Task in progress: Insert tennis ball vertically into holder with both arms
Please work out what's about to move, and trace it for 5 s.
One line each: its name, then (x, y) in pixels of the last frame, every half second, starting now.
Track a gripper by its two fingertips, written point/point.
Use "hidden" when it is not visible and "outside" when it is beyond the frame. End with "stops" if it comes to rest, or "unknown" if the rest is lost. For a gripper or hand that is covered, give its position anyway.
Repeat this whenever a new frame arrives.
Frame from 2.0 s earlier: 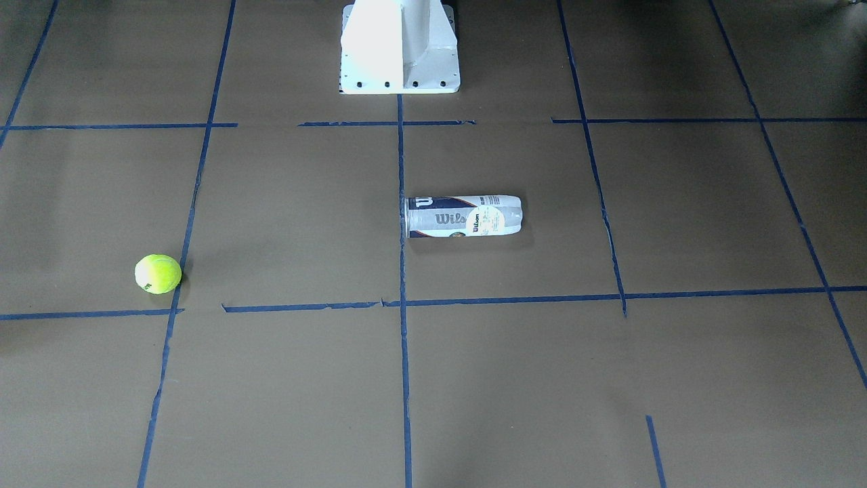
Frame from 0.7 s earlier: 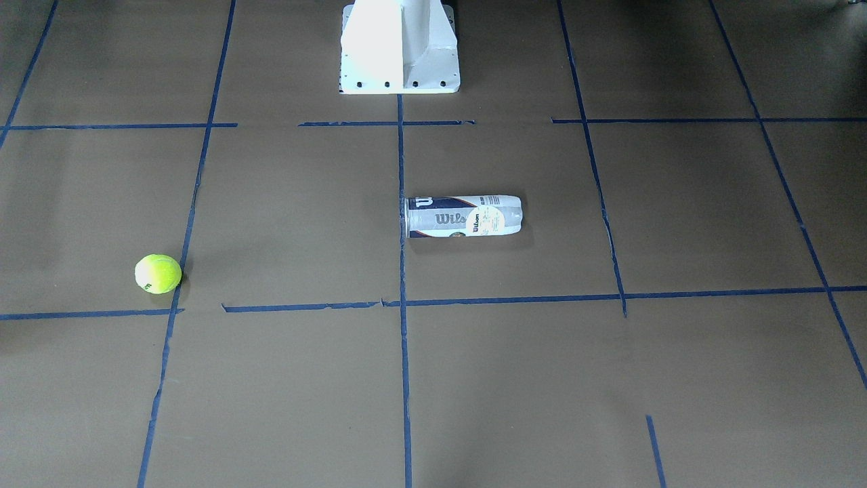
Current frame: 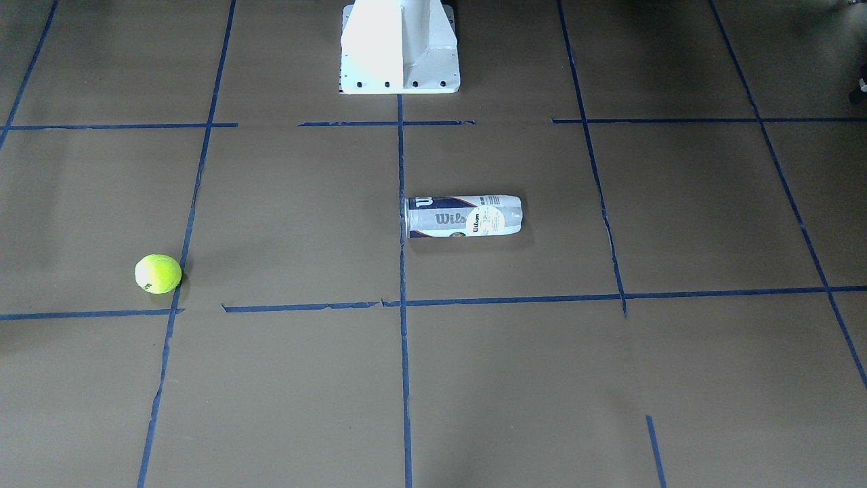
robot's left gripper: outside/(853, 101) (828, 136)/(777, 113) (675, 163)/(627, 127) (528, 166)/(492, 126) (477, 191)/(450, 149) (440, 224)/(426, 183) (432, 225)/(427, 186) (424, 224)/(421, 187) (423, 233)/(419, 197) (427, 236)/(422, 200) (424, 242)/(419, 206)

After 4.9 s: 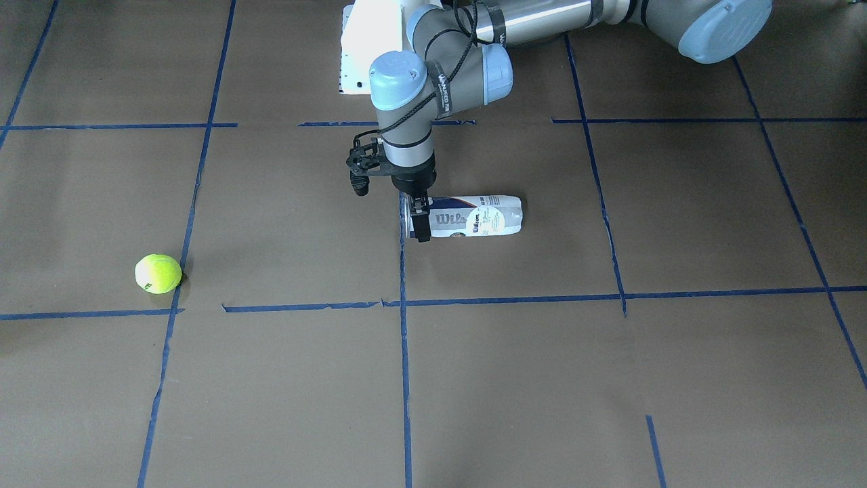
Wilson tennis ball can: (463, 216) (463, 218) (450, 216) (436, 214) (411, 212) (377, 212) (370, 216) (384, 222) (388, 220) stops
robot's left gripper: (424, 241)/(419, 205) (424, 243)/(420, 210) (425, 242)/(420, 212) (410, 238)/(406, 210) (363, 232)/(346, 202) (356, 224)/(324, 195) (374, 228)/(340, 200) (397, 234)/(364, 206) (399, 230)/(366, 203) stops
robot's right gripper: outside outside outside outside outside outside outside outside (96, 195)/(37, 211) (154, 239)/(96, 246) (173, 261)/(118, 266)

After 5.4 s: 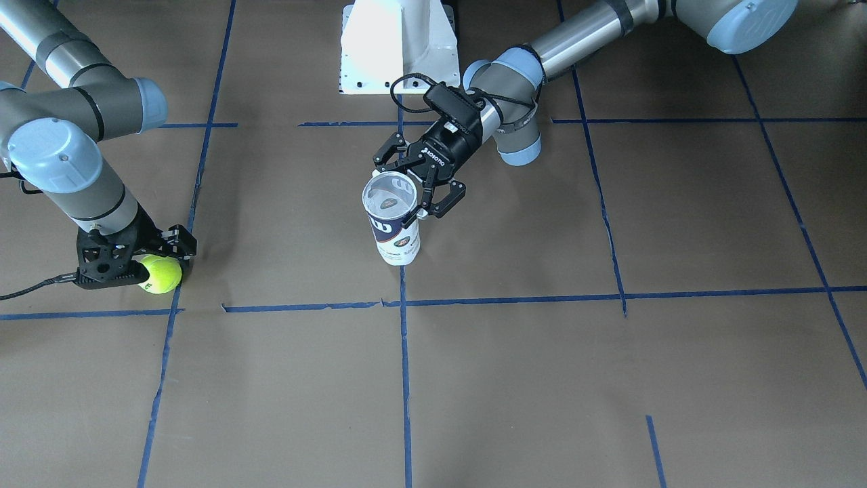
yellow tennis ball: (158, 274) (168, 273) (178, 271) (221, 242) (303, 190) (371, 151) (384, 157) (392, 176) hidden hidden hidden
robot's left gripper: (400, 228)/(367, 200) (400, 227)/(367, 199) (401, 221)/(368, 192) (401, 213)/(368, 184) stops
robot's right gripper: (185, 265)/(131, 272) (179, 271)/(135, 278) (199, 268)/(160, 276) (273, 216)/(233, 227) (358, 155)/(317, 168) (407, 145)/(367, 157) (414, 155)/(374, 165) (422, 159)/(377, 169) (424, 159)/(369, 171) (343, 190)/(285, 200) (160, 254)/(94, 264)

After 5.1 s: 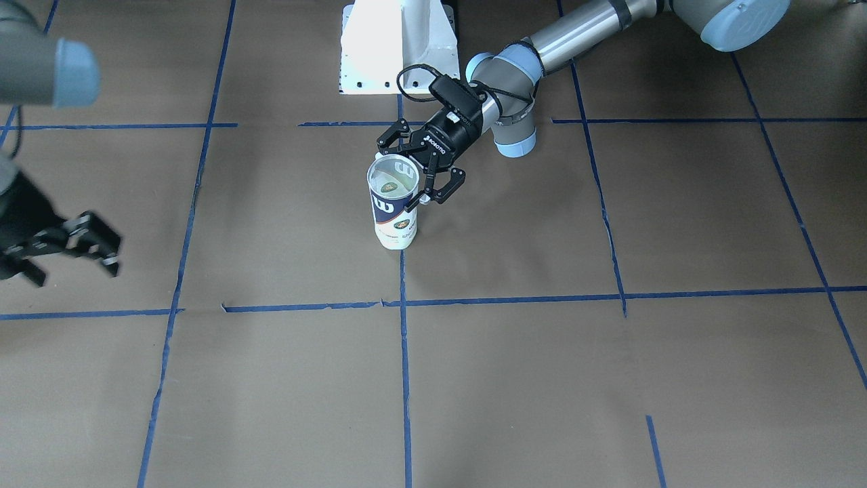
yellow tennis ball: hidden hidden hidden hidden hidden hidden hidden hidden (286, 193) (323, 186) (359, 179)
robot's right gripper: (116, 272)/(48, 282) outside outside outside outside outside outside (152, 265)/(109, 281) (328, 183)/(288, 196) (412, 158)/(373, 169) (404, 152)/(367, 162)

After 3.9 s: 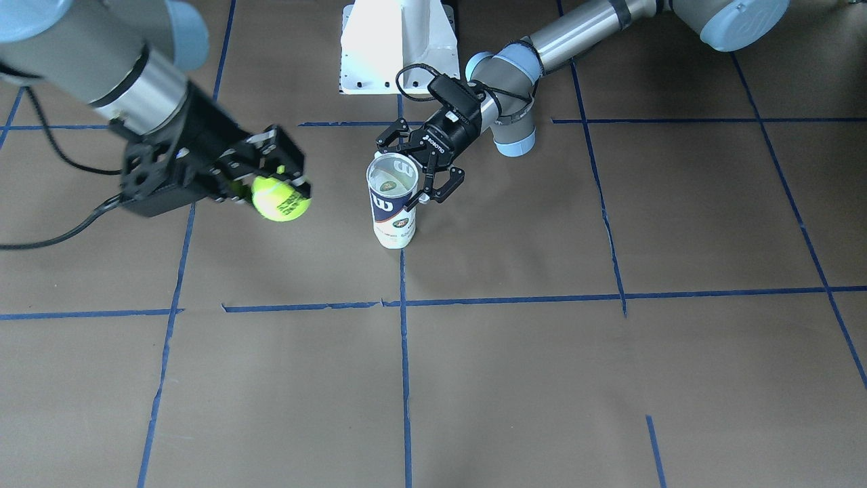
yellow tennis ball: (280, 194) (317, 187) (353, 180) (389, 173) (392, 181) (392, 191) (392, 199) stops
robot's left gripper: (402, 210)/(368, 179) (402, 210)/(368, 179) (402, 210)/(368, 179) (401, 210)/(367, 179) (401, 209)/(366, 177) (403, 204)/(364, 168) (397, 185)/(356, 145) (426, 187)/(379, 145) (538, 243)/(482, 209) (667, 291)/(610, 269) (782, 312)/(725, 300)
robot's right gripper: (307, 194)/(268, 207) (407, 159)/(367, 170) (407, 153)/(370, 163) (402, 150)/(359, 161) (404, 150)/(359, 162) (374, 165)/(319, 176) (233, 203)/(179, 211) (113, 232)/(56, 239) (23, 237)/outside outside outside

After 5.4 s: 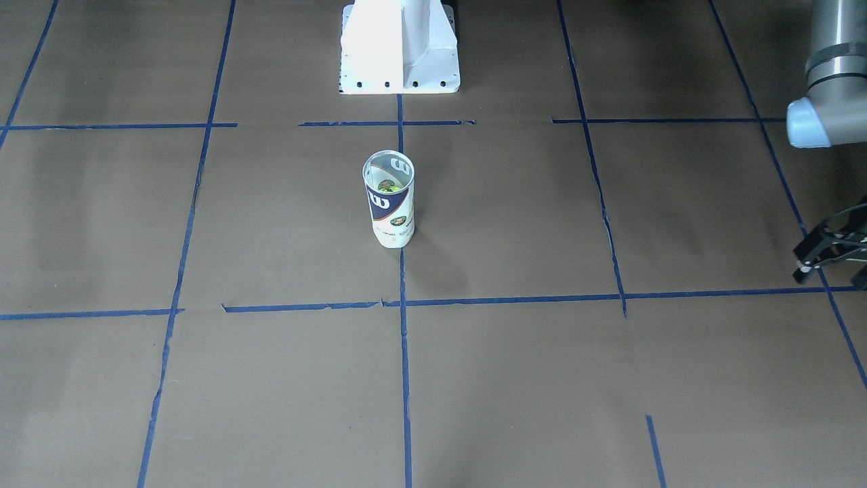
robot's left gripper: (852, 288)/(798, 282) outside/(844, 251) outside outside outside outside outside outside outside stops

